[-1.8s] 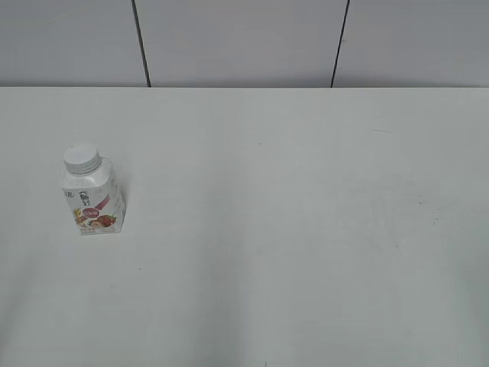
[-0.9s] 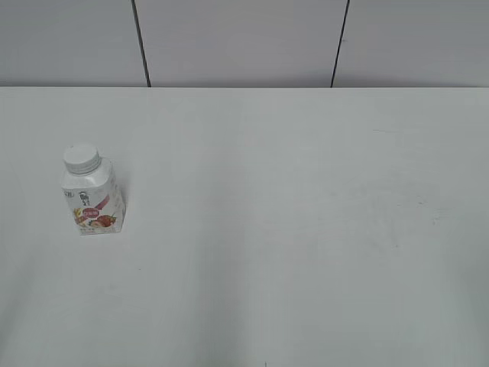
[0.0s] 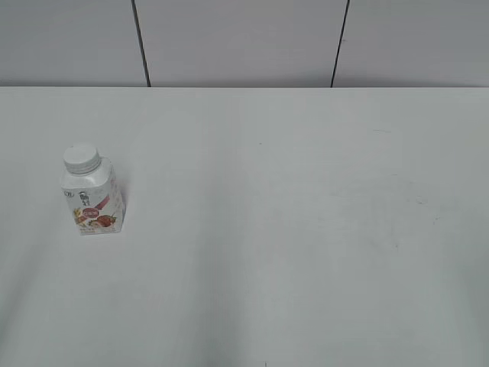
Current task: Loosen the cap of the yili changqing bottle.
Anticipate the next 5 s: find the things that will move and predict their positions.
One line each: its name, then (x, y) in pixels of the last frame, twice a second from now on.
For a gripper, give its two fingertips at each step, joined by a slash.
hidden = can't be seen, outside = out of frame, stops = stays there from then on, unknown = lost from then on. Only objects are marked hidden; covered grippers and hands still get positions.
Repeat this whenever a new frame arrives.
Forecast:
white yogurt drink bottle: (93, 195) (93, 195) (93, 195) (93, 195) (93, 195) (93, 195) (93, 195) (93, 195) (93, 195) (95, 196) (113, 200)
white bottle cap: (81, 158) (81, 158) (81, 158) (81, 158) (81, 158) (81, 158) (81, 158) (81, 158) (81, 158) (83, 158) (102, 163)
robot's left gripper: outside outside outside outside outside (19, 134)/(57, 152) (53, 179)/(88, 192) (73, 209)/(107, 225) (91, 191)/(122, 207) (97, 187)/(122, 201) (99, 188)/(123, 202)

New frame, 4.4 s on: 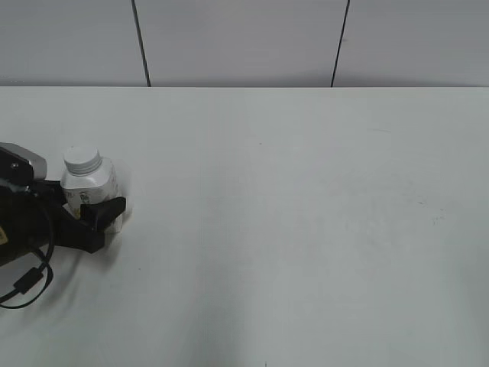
white yogurt drink bottle: (93, 195) (111, 200) (128, 205) (169, 196) (225, 191) (244, 213) (246, 225) (248, 237) stops
white bottle cap: (81, 158) (99, 163) (118, 168) (159, 158) (217, 151) (241, 172) (245, 185) (249, 198) stops
robot's left gripper: (97, 187)/(122, 201) (98, 188)/(122, 201) (124, 204)/(143, 225) (172, 179)/(186, 204) (243, 169)/(255, 197) (266, 210)/(272, 242) (260, 227)/(264, 259) stops
robot's right gripper: outside outside outside outside (292, 39)/outside outside outside (403, 138)/(426, 114) (284, 145)/(307, 122) (249, 181)/(271, 156) (242, 196)/(267, 169)

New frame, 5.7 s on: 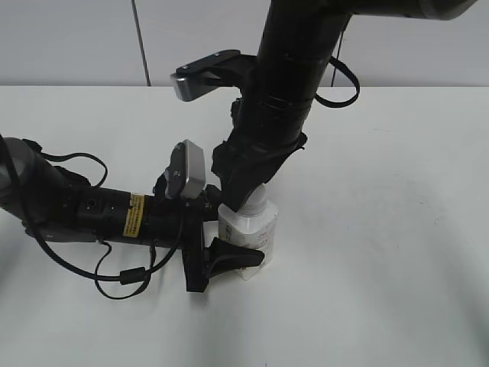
white yogurt drink bottle: (248, 236) (248, 236) (248, 236) (247, 235) (247, 235) (247, 235) (247, 236) (246, 231) (237, 207) (229, 183) (224, 170)
white bottle cap: (249, 195) (249, 195) (249, 195) (249, 194) (249, 194) (248, 193) (266, 158) (289, 129) (335, 137) (380, 145) (402, 160)
robot's left gripper: (259, 224)/(264, 255) (259, 224)/(264, 255) (259, 224)/(264, 255) (259, 227)/(263, 259) (260, 229)/(263, 261) (259, 228)/(263, 260) (260, 230)/(263, 262) (260, 230)/(263, 263) (257, 212)/(265, 241) (243, 179)/(258, 202) (230, 161)/(249, 181)
robot's right gripper: (231, 205)/(255, 180) (231, 209)/(255, 184) (240, 211)/(257, 192) (251, 214)/(250, 189) (254, 212)/(245, 187) (258, 206)/(239, 183) (252, 172)/(232, 147) (295, 135)/(288, 107) (349, 107)/(365, 91) (413, 126)/(439, 121) (378, 175)/(403, 175)

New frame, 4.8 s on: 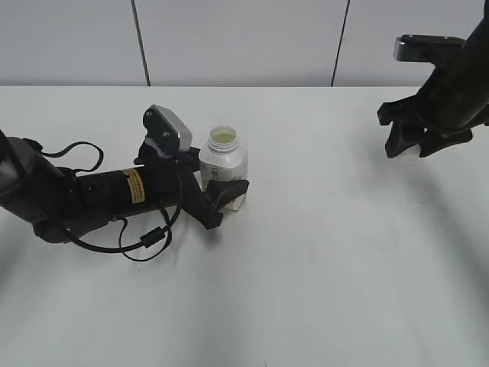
white bottle cap: (407, 150) (395, 175) (383, 200) stops
robot's left gripper: (232, 162)/(249, 182) (228, 166)/(245, 187) (229, 169)/(250, 193) (212, 193)/(230, 219) (161, 160)/(181, 186) (97, 104)/(126, 127) (9, 56)/(48, 74) outside/(14, 47) outside outside outside
robot's right gripper: (391, 154)/(417, 153) (372, 199)/(397, 200) (364, 191)/(400, 191) (361, 161)/(396, 160) (357, 124)/(392, 124) (360, 76)/(396, 75) (394, 48)/(432, 39) (431, 26)/(473, 17) outside outside outside

